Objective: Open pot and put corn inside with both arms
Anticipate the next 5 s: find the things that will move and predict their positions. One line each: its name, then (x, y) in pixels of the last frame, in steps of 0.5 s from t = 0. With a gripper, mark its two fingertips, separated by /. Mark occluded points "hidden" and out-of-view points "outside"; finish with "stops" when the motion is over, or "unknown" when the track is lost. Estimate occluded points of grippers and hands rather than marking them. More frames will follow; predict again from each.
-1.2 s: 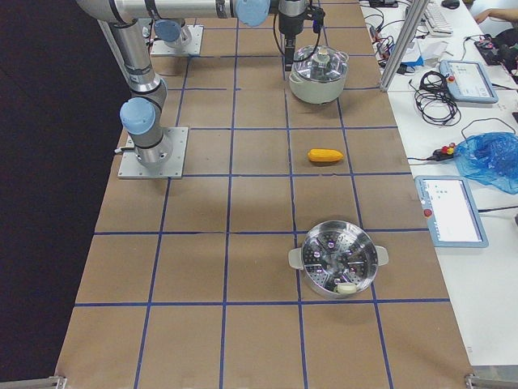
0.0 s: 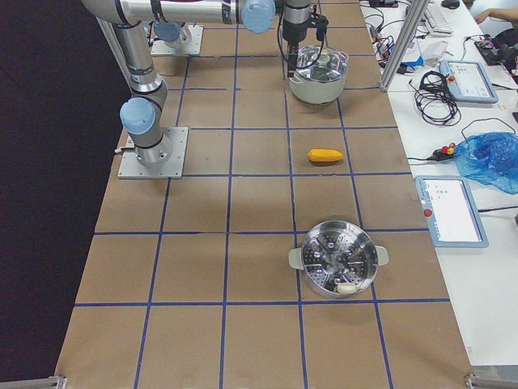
yellow corn cob: (325, 156) (325, 156) (325, 156) (327, 150) (328, 143) (329, 136) (329, 109) (329, 81) (327, 65) (320, 74) (321, 78)
glass pot lid: (320, 62) (320, 62) (320, 62) (320, 62) (320, 62) (320, 62) (318, 50) (316, 38) (313, 32) (312, 40) (312, 40)
left gripper: outside outside (321, 39)/(321, 34) (322, 44)/(322, 40) (322, 50)/(322, 46) (323, 56)/(323, 52) (320, 45)/(320, 41) (316, 33)/(316, 29) (313, 27)/(313, 24) (312, 35)/(312, 32) (312, 35)/(312, 31)
right gripper: (291, 77)/(291, 72) (310, 111)/(309, 106) (328, 146)/(327, 139) (330, 146)/(330, 140) (332, 144)/(331, 137) (333, 142)/(332, 135) (332, 115)/(331, 108) (331, 86)/(331, 80) (329, 70)/(328, 63) (323, 78)/(322, 72) (324, 66)/(323, 60)

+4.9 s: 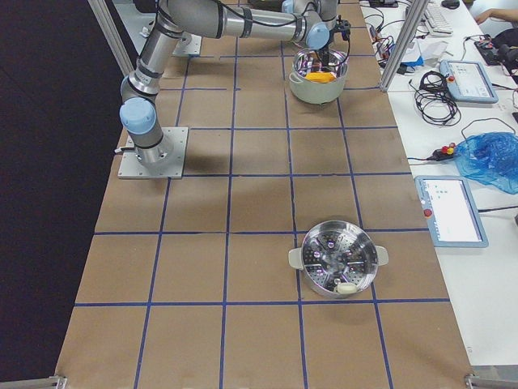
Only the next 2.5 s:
right gripper: (325, 68)/(324, 62) (318, 60)/(317, 55) (294, 63)/(294, 58) (285, 66)/(285, 61) stops

